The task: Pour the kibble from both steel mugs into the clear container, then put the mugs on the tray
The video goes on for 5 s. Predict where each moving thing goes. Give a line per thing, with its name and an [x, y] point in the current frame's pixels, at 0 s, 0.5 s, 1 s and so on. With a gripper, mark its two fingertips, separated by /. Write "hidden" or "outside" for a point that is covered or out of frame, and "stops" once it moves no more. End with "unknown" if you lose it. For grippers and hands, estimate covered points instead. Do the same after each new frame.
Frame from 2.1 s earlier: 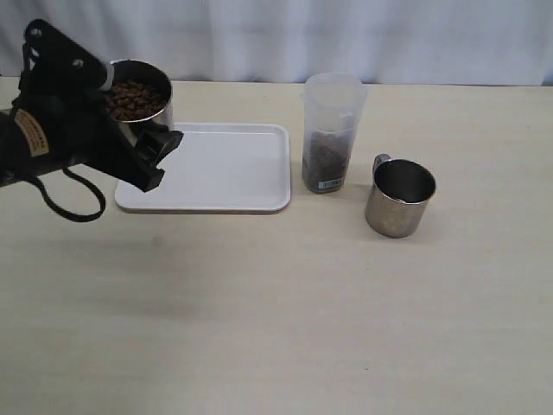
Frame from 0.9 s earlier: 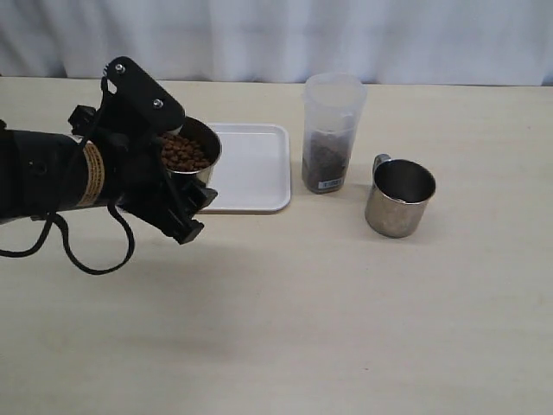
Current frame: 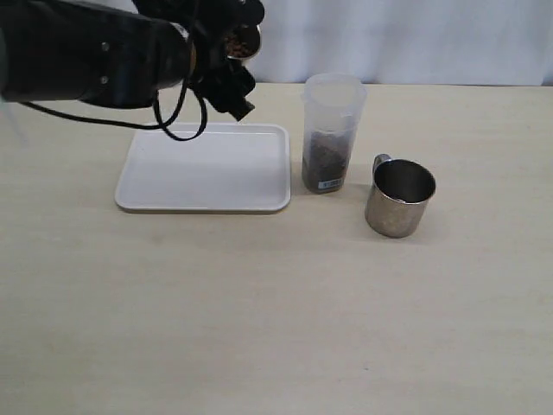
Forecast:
steel mug: [232, 50] [291, 36] [298, 33] [304, 30] [307, 33] [308, 30] [313, 33] [310, 35] [313, 33] [319, 27] [323, 24]
robot's left gripper: [204, 26]/[238, 67] [270, 9]/[293, 55] outside/[298, 49] outside/[304, 50] outside/[305, 51] outside/[305, 38] [325, 3]/[306, 50] [324, 0]/[302, 46] [328, 1]/[303, 45] outside/[306, 32] outside/[304, 29]

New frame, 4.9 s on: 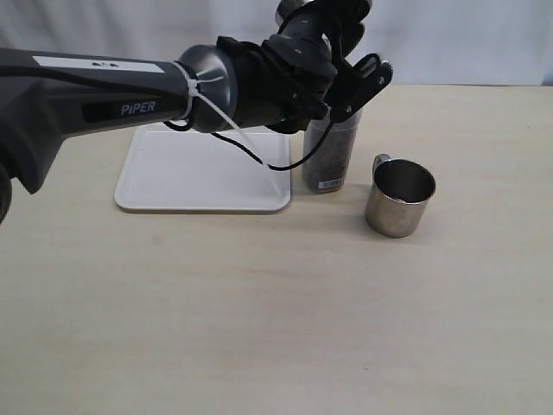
steel mug: [321, 24] [327, 26] [332, 27] [334, 26] [334, 19] [342, 22] [309, 11] [265, 24] [203, 72] [172, 118] [166, 127]
robot's left gripper: outside/[304, 30] outside/[305, 29] [356, 2]/[311, 27] [366, 6]/[318, 27] outside/[315, 15] outside/[325, 19] outside/[296, 32] [269, 18]/[254, 69] [221, 81]/[221, 119] [189, 115]/[201, 144] [176, 124]/[190, 148]

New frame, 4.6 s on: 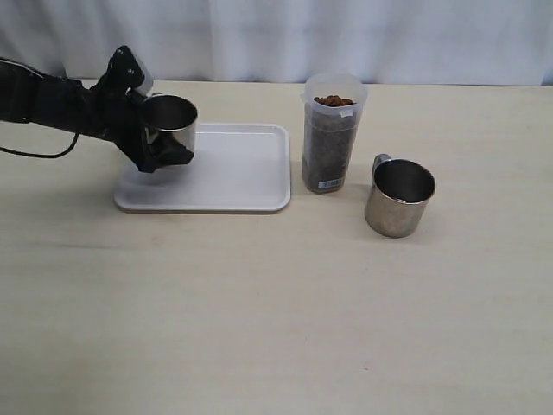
steel mug: [169, 127] [166, 128] [162, 129] [161, 133] stops
robot's left gripper: [186, 127]/[198, 154] [177, 130]/[192, 153] [177, 123]/[195, 146] [140, 114]/[147, 118] [88, 69]/[88, 69] outside outside outside outside outside outside

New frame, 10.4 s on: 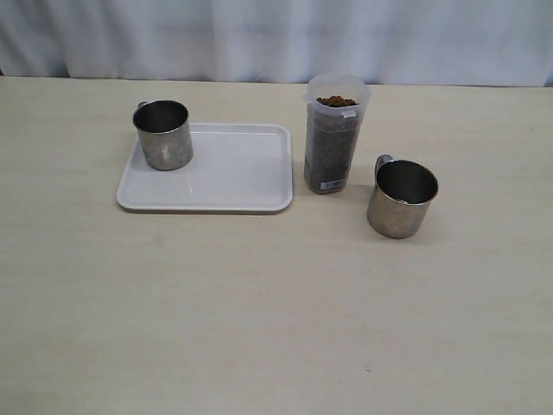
steel mug: [400, 196] [400, 196] [401, 194] [402, 192] [383, 216] [310, 198] [237, 140] [222, 140] [228, 159] stops
robot's right gripper: outside [430, 214]/[482, 198] [381, 205]/[420, 185] [369, 200]/[405, 181] [372, 225]/[402, 204] [281, 253]/[297, 209] [205, 144]/[232, 110] [197, 168]/[225, 143] [204, 174]/[236, 149] [189, 143]/[225, 122] [192, 91]/[223, 74]

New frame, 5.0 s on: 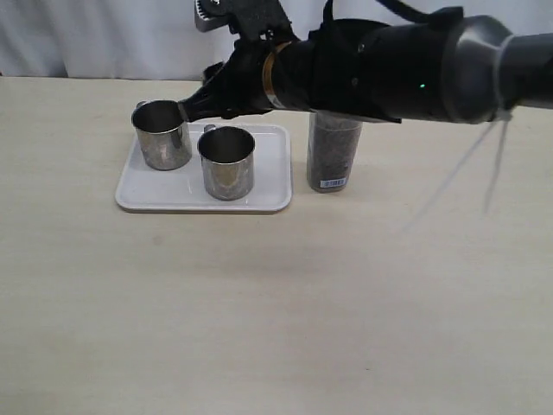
robot's right gripper: [203, 86]/[224, 74] [336, 165]/[341, 163] [444, 192]/[450, 189] outside outside outside outside outside outside stops

